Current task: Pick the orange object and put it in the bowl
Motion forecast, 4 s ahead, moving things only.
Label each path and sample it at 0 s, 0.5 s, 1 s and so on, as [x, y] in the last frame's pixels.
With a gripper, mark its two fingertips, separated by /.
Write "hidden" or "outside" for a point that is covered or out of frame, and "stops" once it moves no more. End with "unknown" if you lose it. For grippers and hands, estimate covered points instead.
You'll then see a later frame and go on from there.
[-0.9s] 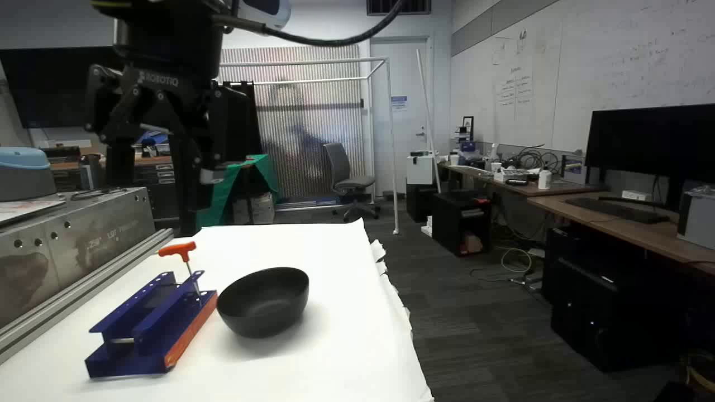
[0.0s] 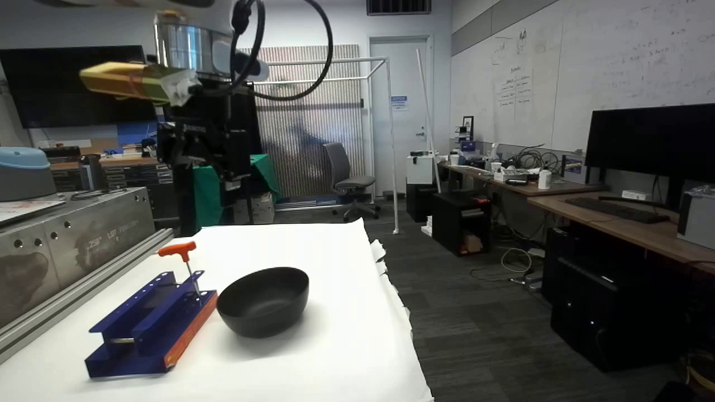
orange T-handle hex key: [181, 255] [181, 255] [181, 255] [181, 255] [181, 255] [178, 249] [184, 207] [228, 217] [237, 258]
blue metal tool stand: [151, 325] [151, 325] [151, 325] [151, 325] [151, 325] [155, 323] [171, 317] stops
gripper: [228, 207]/[185, 196] [229, 234]/[203, 225] [212, 248]/[199, 237] [195, 262]/[192, 250] [187, 267]/[187, 261] [186, 261]/[187, 258] [196, 215]/[196, 213] [239, 224]/[240, 223] [259, 267]/[259, 266]

